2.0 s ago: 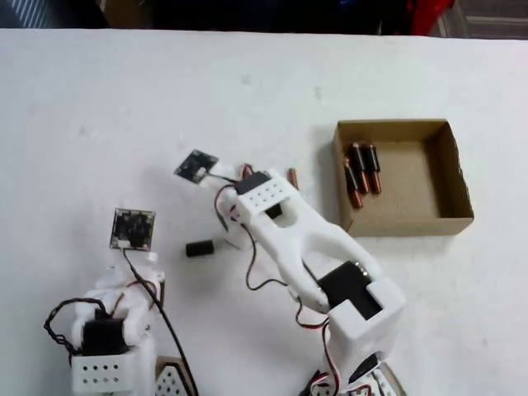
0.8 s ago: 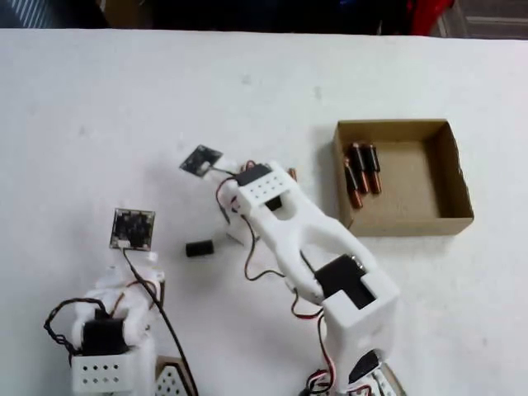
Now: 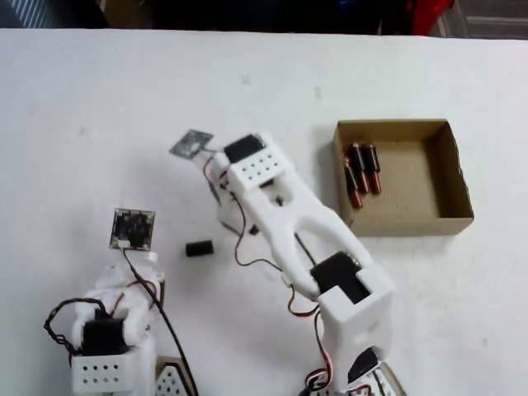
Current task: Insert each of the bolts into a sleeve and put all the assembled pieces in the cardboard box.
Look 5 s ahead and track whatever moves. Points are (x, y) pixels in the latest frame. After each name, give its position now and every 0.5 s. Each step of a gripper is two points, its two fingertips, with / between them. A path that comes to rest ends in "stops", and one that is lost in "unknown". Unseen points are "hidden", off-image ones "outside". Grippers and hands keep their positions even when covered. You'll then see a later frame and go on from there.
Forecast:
black sleeve: (257, 226) hidden hidden hidden hidden (309, 220) (308, 221) (312, 217) (314, 216) (318, 215) (322, 214)
left gripper: (137, 269)/(144, 269) (137, 269)/(144, 269) (137, 268)/(144, 268) (138, 261)/(144, 262) (140, 251)/(146, 253) (142, 242)/(147, 244) (142, 232)/(147, 236) (144, 218)/(149, 222) (168, 199)/(173, 203) (208, 179)/(215, 182) (227, 166)/(236, 166)
right gripper: (252, 229)/(262, 219) (256, 212)/(268, 201) (272, 220)/(285, 209) (283, 228)/(297, 217) (289, 225)/(305, 216) (295, 223)/(312, 214) (297, 223)/(315, 215) (300, 221)/(319, 212) (302, 219)/(321, 211) (307, 217)/(326, 210) (311, 216)/(330, 209)

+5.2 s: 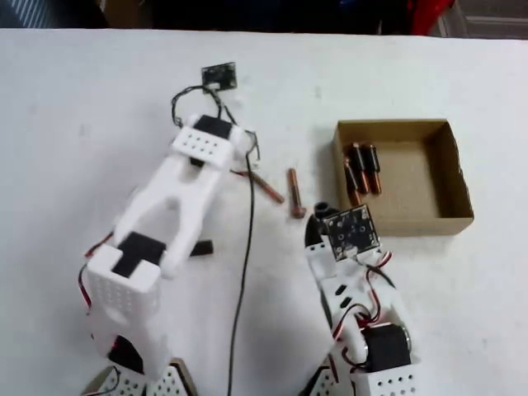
black sleeve: (322, 214) (322, 214) (321, 215) (321, 216) (321, 216) (321, 216) (321, 216) (320, 217) (319, 217) (312, 217) (311, 216)
copper bolt: (262, 183) (262, 183) (262, 183) (262, 183) (262, 183) (248, 195) (243, 197) (241, 197) (240, 194) (235, 184) (220, 182)
left gripper: (229, 163)/(238, 161) (246, 167)/(259, 167) (248, 167)/(274, 156) (249, 171)/(280, 155) (249, 178)/(280, 159) (243, 186)/(253, 183) (238, 186)/(249, 186) (238, 185)/(249, 187) (237, 182)/(248, 185) (233, 171)/(244, 175) (220, 166)/(231, 170)
right gripper: (311, 216)/(330, 209) (311, 216)/(330, 209) (310, 218)/(329, 210) (310, 219)/(329, 211) (310, 219)/(329, 211) (310, 219)/(329, 211) (310, 219)/(329, 211) (310, 219)/(329, 212) (308, 219)/(327, 212) (301, 219)/(320, 212) (300, 219)/(319, 211)

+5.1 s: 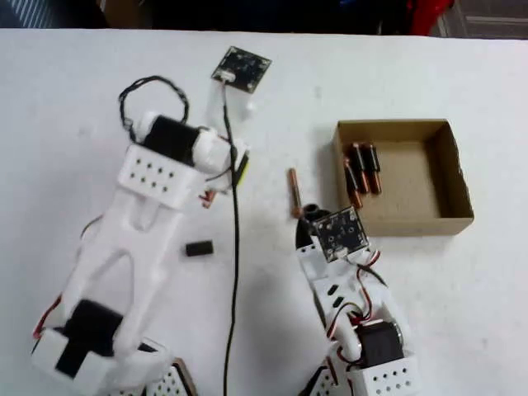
black sleeve: (311, 215) (299, 211) (276, 215) (258, 206) (241, 210) (231, 219) (236, 218) stops
copper bolt: (217, 181) hidden (191, 162) (183, 157) (177, 141) (181, 129) (200, 137) (214, 155) (214, 172) (214, 182) (216, 181)
left gripper: (218, 165)/(229, 169) (206, 159)/(218, 164) (185, 159)/(197, 164) (178, 152)/(192, 157) (171, 137)/(186, 141) (175, 127)/(192, 129) (194, 135)/(211, 138) (209, 153)/(225, 157) (208, 168)/(225, 171) (208, 177)/(225, 179) (210, 175)/(227, 177)
right gripper: (299, 219)/(318, 210) (287, 212)/(306, 203) (265, 215)/(282, 205) (246, 205)/(264, 195) (230, 210)/(248, 198) (219, 220)/(237, 207) (223, 219)/(242, 206) stops

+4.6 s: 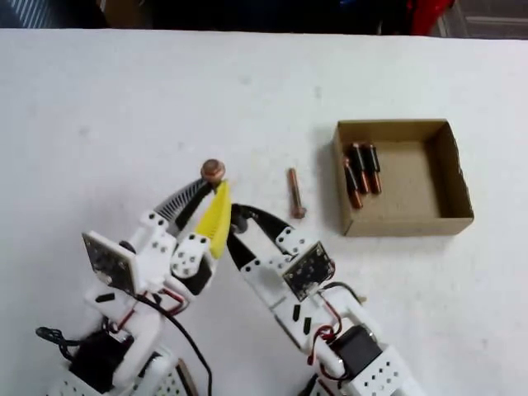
black sleeve: (237, 218) (238, 218) (238, 218) (239, 218) (239, 219) (239, 221) (238, 221) (239, 222) (239, 222) (239, 226) (240, 229)
copper bolt: (214, 183) (216, 181) (221, 183) (227, 186) (231, 194) (234, 205) (236, 211) (239, 224) (239, 223) (239, 225) (240, 229)
left gripper: (209, 178)/(225, 181) (210, 174)/(228, 177) (216, 177)/(233, 180) (221, 181)/(238, 183) (225, 188)/(241, 191) (227, 198)/(242, 202) (228, 199)/(247, 207) (223, 192)/(257, 207) (183, 177)/(214, 187) (138, 199)/(143, 200) (124, 226)/(129, 227)

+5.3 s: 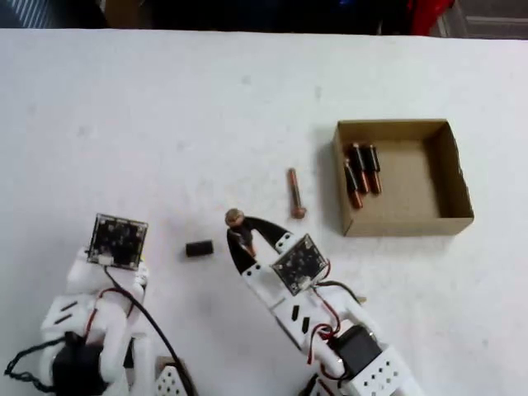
black sleeve: (241, 232) (241, 233) (244, 240) (266, 234) (303, 213) (339, 189) (373, 160) hidden hidden hidden hidden
copper bolt: (241, 232) (241, 233) (244, 240) (266, 234) (303, 213) (339, 191) (373, 165) (381, 167) (387, 171) hidden hidden
left gripper: (125, 243)/(130, 243) (130, 254)/(136, 255) (137, 263)/(144, 264) (142, 266)/(149, 267) (146, 267)/(153, 269) stops
right gripper: (229, 229)/(247, 217) (229, 230)/(247, 218) (232, 238)/(249, 226) (254, 231)/(271, 221) (290, 212)/(309, 203) (328, 190)/(346, 183) (365, 162)/(381, 158) (373, 162)/(389, 159) (378, 164)/(396, 162) (370, 160)/(395, 155) (352, 152)/(380, 145)

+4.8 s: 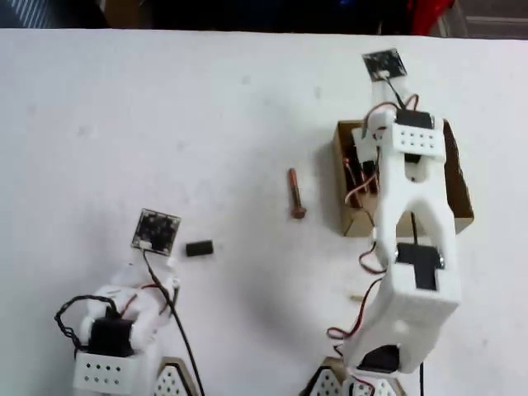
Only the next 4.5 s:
left gripper: (148, 268)/(155, 270) (146, 268)/(153, 270) (127, 267)/(134, 267) (117, 268)/(124, 267) (109, 269)/(116, 268) (93, 273)/(100, 271) (86, 276)/(92, 274) stops
right gripper: (365, 157)/(394, 151) (327, 142)/(353, 132) (276, 160)/(300, 146) (229, 216)/(239, 191) (210, 241)/(213, 215) (202, 252)/(204, 228) (202, 262)/(199, 237) (202, 261)/(198, 238) (203, 246)/(201, 227) (204, 232)/(204, 217)

